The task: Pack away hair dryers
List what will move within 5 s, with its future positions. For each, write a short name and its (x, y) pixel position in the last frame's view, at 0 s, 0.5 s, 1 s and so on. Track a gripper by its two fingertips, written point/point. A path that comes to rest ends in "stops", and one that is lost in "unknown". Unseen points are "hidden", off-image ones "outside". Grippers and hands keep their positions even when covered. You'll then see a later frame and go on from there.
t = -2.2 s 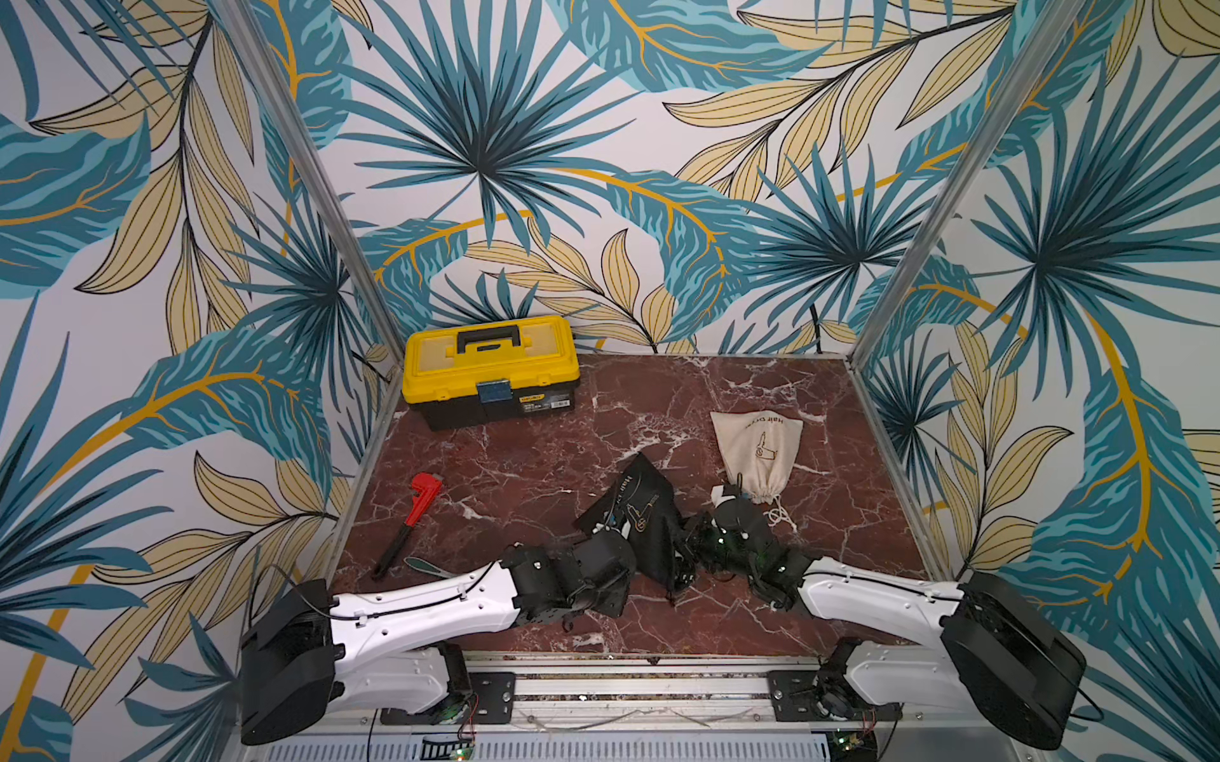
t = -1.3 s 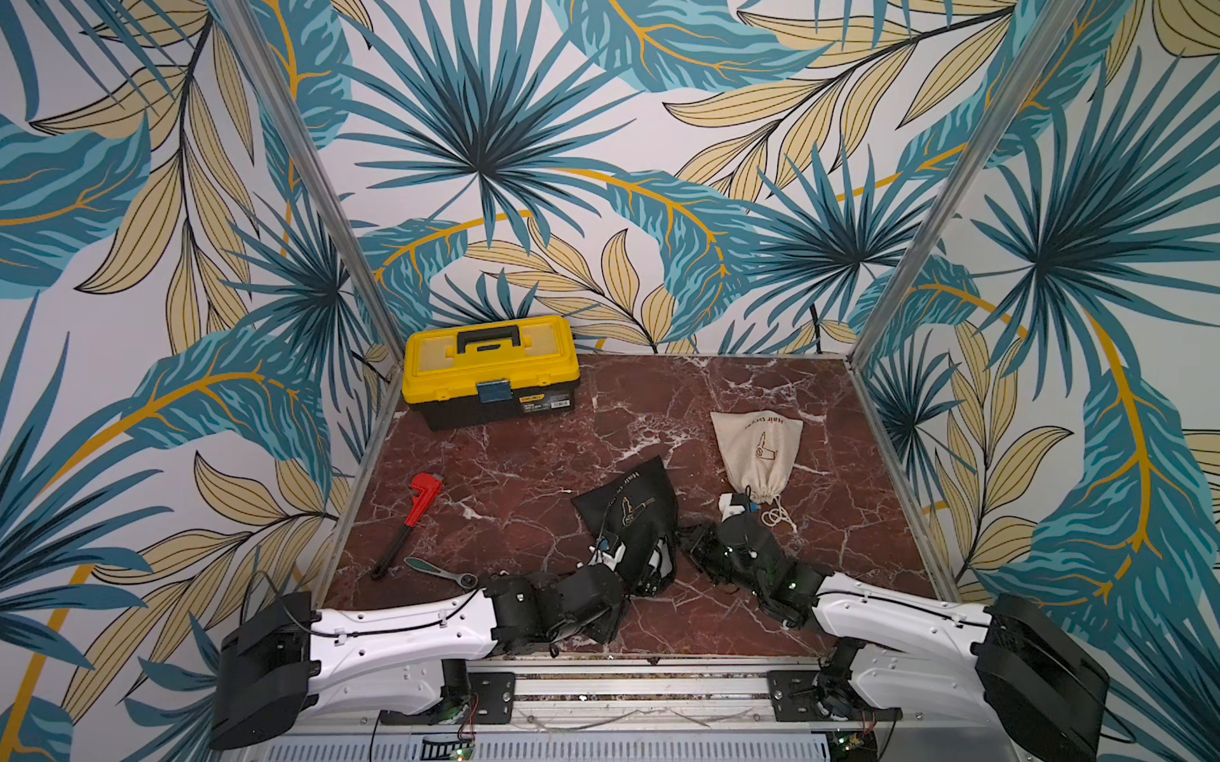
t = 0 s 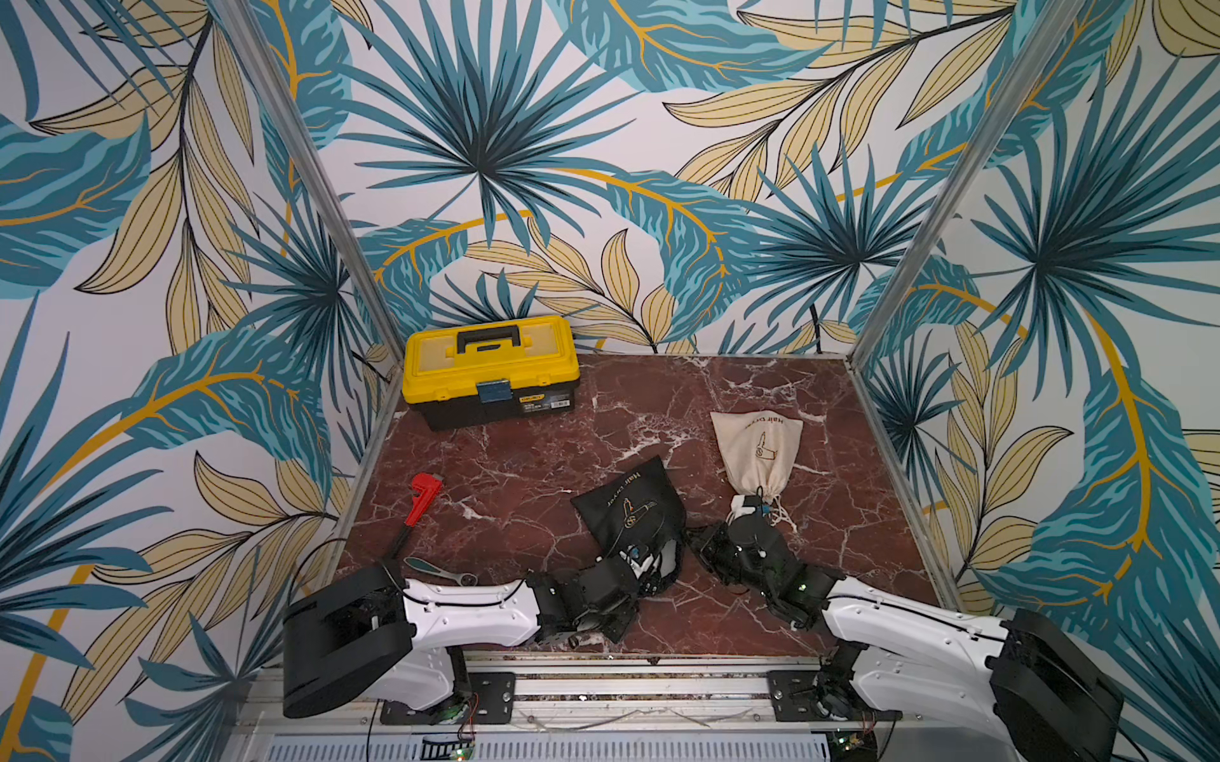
black drawstring pouch: (635, 520) (637, 520) (639, 524) (640, 526) (642, 526) (642, 526) (642, 526) (642, 525) (641, 517) (644, 515) (644, 493)
robot's left gripper: (627, 603)/(633, 608) (625, 610)/(625, 610) (617, 612)/(618, 612) (603, 614)/(603, 615) (606, 614)/(606, 614) (606, 614)/(606, 614) (606, 613)/(606, 614) (603, 607)/(603, 608) (595, 577)/(595, 577) (537, 515)/(537, 516) (502, 470)/(503, 471)
robot's right gripper: (684, 532)/(685, 533) (694, 527)/(695, 528) (694, 528)/(702, 538) (711, 533)/(726, 550) (703, 537)/(713, 556) (700, 540)/(706, 560) (702, 547)/(705, 559) (709, 550)/(709, 553) (729, 538)/(730, 539) (772, 475)/(773, 476) (793, 447)/(794, 448)

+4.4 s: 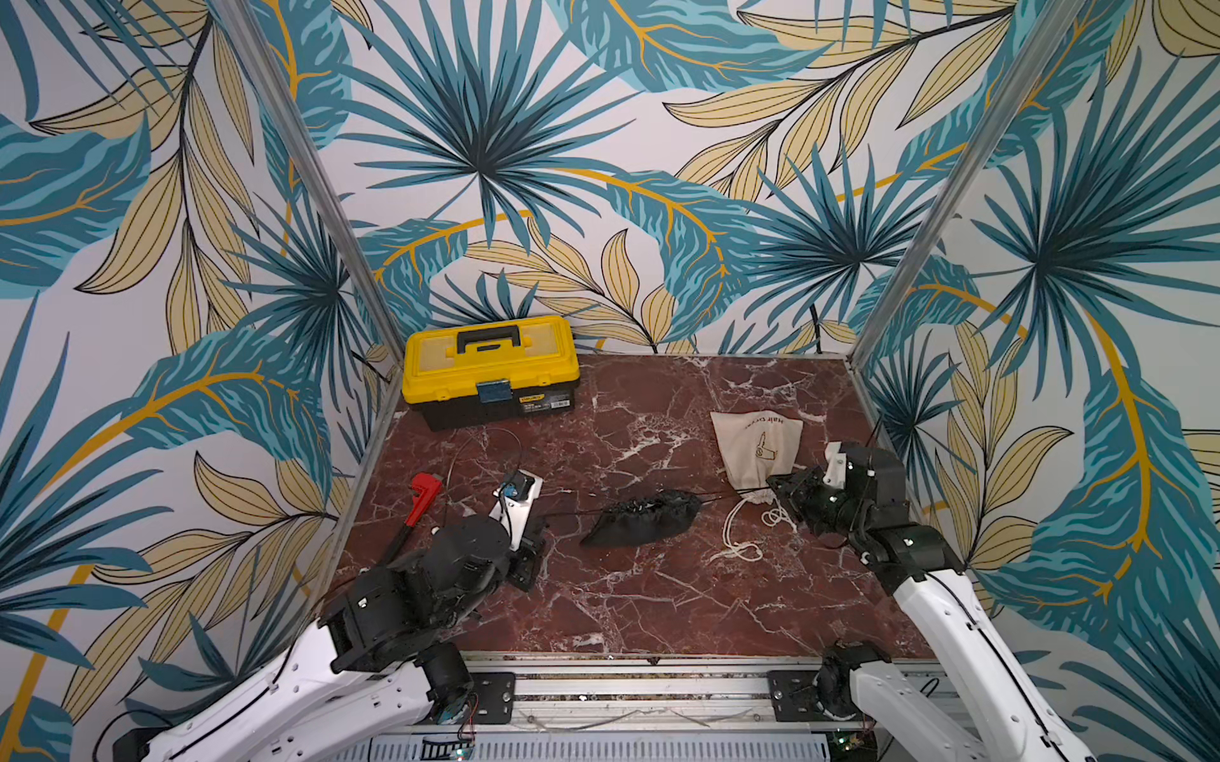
black drawstring pouch: (644, 518) (644, 496) (642, 478) (638, 481) (642, 491) (648, 442) (640, 421) (631, 445) (581, 476) (436, 520) (559, 463)
teal-handled ratchet wrench: hidden hidden (442, 571) (442, 571) (442, 571) (442, 571) (442, 571) (442, 571) (438, 577) (423, 596) (423, 596)
robot's left gripper: (544, 524)/(544, 524) (506, 473)/(506, 473) (498, 455)/(498, 456) (495, 448)/(495, 448) (536, 429)/(536, 429) (539, 373)/(540, 373) (502, 374)/(502, 374) (481, 379)/(481, 379) (426, 380)/(426, 380) (499, 362)/(500, 362) (526, 323)/(526, 323)
robot's right gripper: (771, 479)/(771, 481) (792, 447)/(792, 448) (801, 443)/(802, 444) (805, 439)/(805, 440) (784, 391)/(784, 392) (793, 329)/(793, 330) (798, 349)/(798, 350) (815, 361)/(815, 362) (874, 363)/(874, 363) (822, 360)/(824, 366) (775, 380)/(780, 392)

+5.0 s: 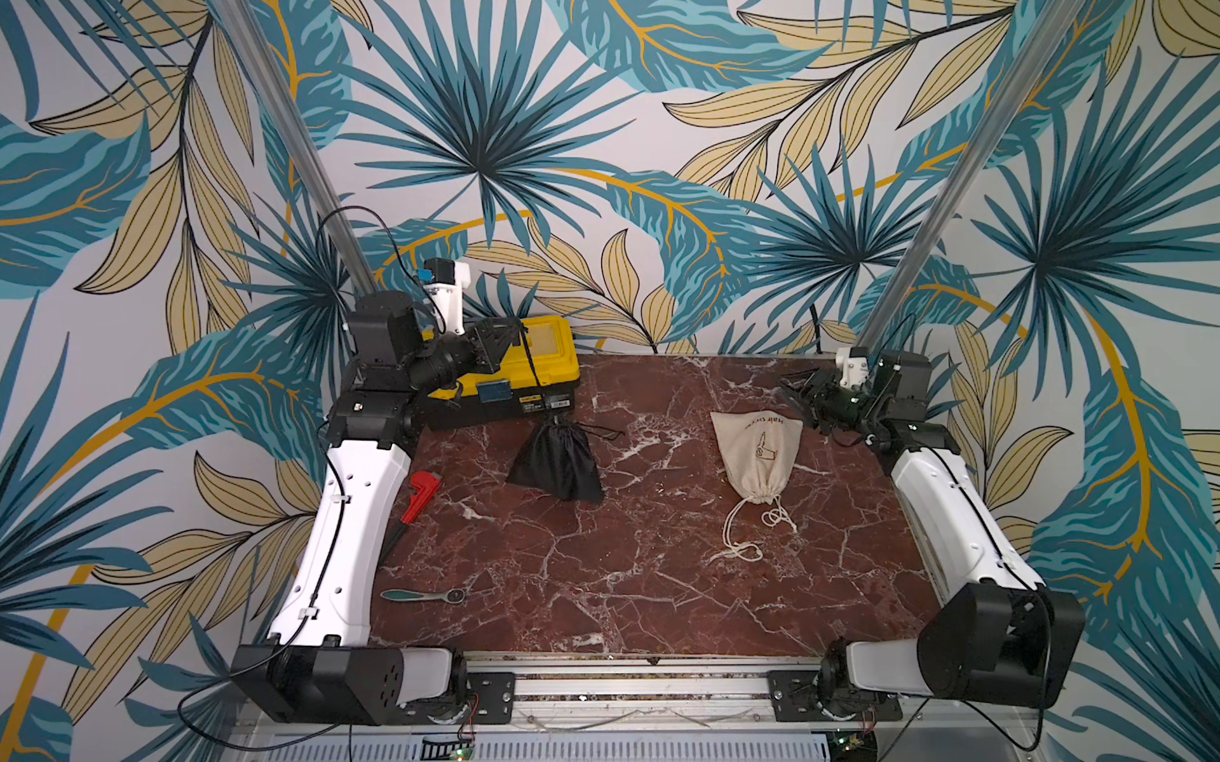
black drawstring pouch: (557, 463) (593, 459) (630, 455) (648, 471) (650, 482) stops
robot's left gripper: (522, 327)/(522, 327) (592, 289)/(592, 289) (674, 334)/(674, 335) (699, 457)/(699, 457) (676, 475)/(694, 483) (624, 451)/(666, 474) (541, 436)/(589, 457) (485, 438)/(538, 452) (459, 434)/(511, 438) (443, 433)/(491, 431) (453, 454)/(500, 453)
robot's right gripper: (776, 379)/(781, 391) (774, 381)/(779, 393) (771, 393)/(778, 405) (801, 412)/(810, 425) (803, 421)/(818, 435) (816, 422)/(843, 432) (808, 438)/(843, 445) (787, 458)/(824, 462) stops

